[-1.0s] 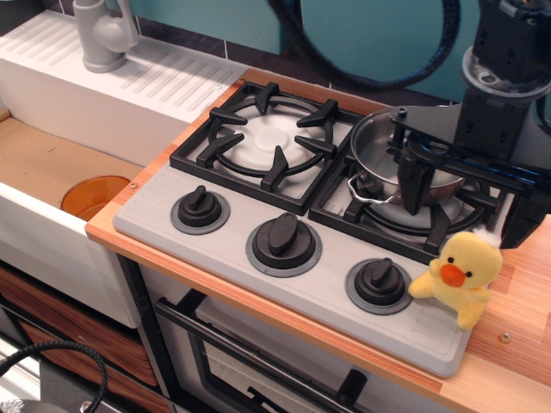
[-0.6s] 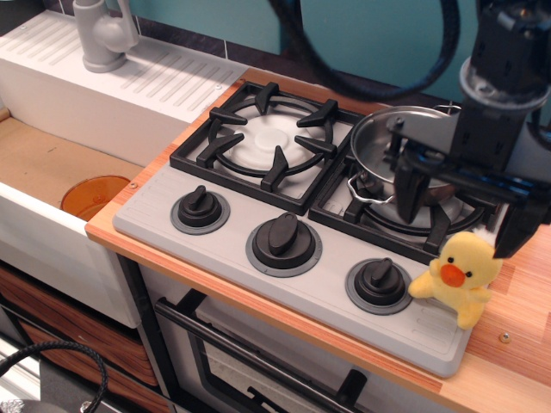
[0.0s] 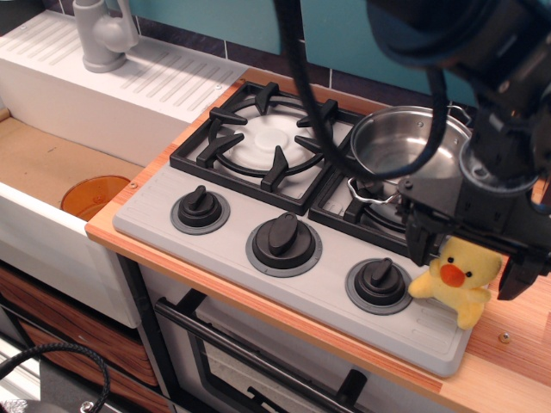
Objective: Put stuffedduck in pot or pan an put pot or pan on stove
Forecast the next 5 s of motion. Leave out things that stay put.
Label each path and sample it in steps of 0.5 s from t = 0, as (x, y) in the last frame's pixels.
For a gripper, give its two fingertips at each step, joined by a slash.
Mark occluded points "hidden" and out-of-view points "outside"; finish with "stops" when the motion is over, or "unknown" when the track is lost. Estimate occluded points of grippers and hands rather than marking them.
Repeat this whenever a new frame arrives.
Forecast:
yellow stuffed duck: (459, 277) (458, 278) (482, 286) (464, 196) (445, 106) (425, 104) (428, 139) (438, 151) (443, 143) stops
black robot gripper: (420, 264)/(504, 299) (425, 276)/(497, 300) (455, 283)/(515, 303) (440, 194)/(495, 210) (426, 104)/(474, 118) (404, 103)/(451, 118) (403, 131)/(467, 153) (415, 132)/(489, 160) (399, 80)/(475, 107) (364, 71)/(428, 96) (332, 126)/(393, 152)

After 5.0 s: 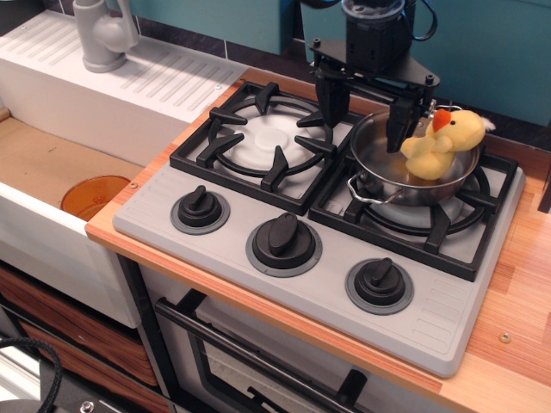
yellow stuffed duck: (443, 144) (448, 147) (463, 157) (480, 180) (494, 212) (466, 138) (405, 96) (333, 99) (297, 109) (291, 105) (295, 110)
silver two-handled pot: (413, 156) (415, 156) (432, 168) (447, 188) (460, 212) (429, 139) (375, 96) (308, 101) (276, 110) (271, 112) (272, 114)
black robot gripper: (332, 126)/(393, 152) (337, 161)/(397, 185) (353, 178)/(393, 195) (370, 188)/(395, 198) (385, 195)/(402, 202) (360, 125)/(374, 130) (317, 95)/(328, 97) (258, 103)/(268, 105) (230, 116)/(240, 119) (226, 115)/(243, 121) (213, 92)/(257, 111)

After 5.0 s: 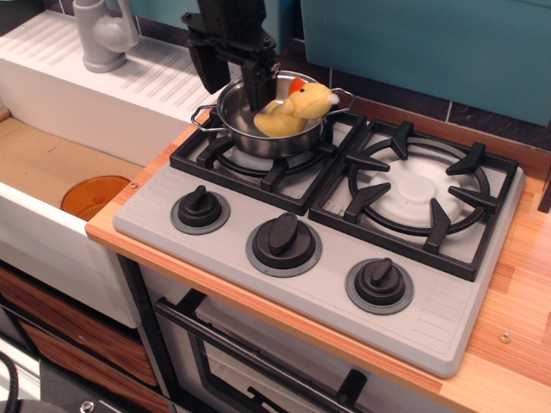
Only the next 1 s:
black robot gripper: (213, 92)/(257, 111) (226, 66)/(276, 86) (266, 79)/(327, 102)

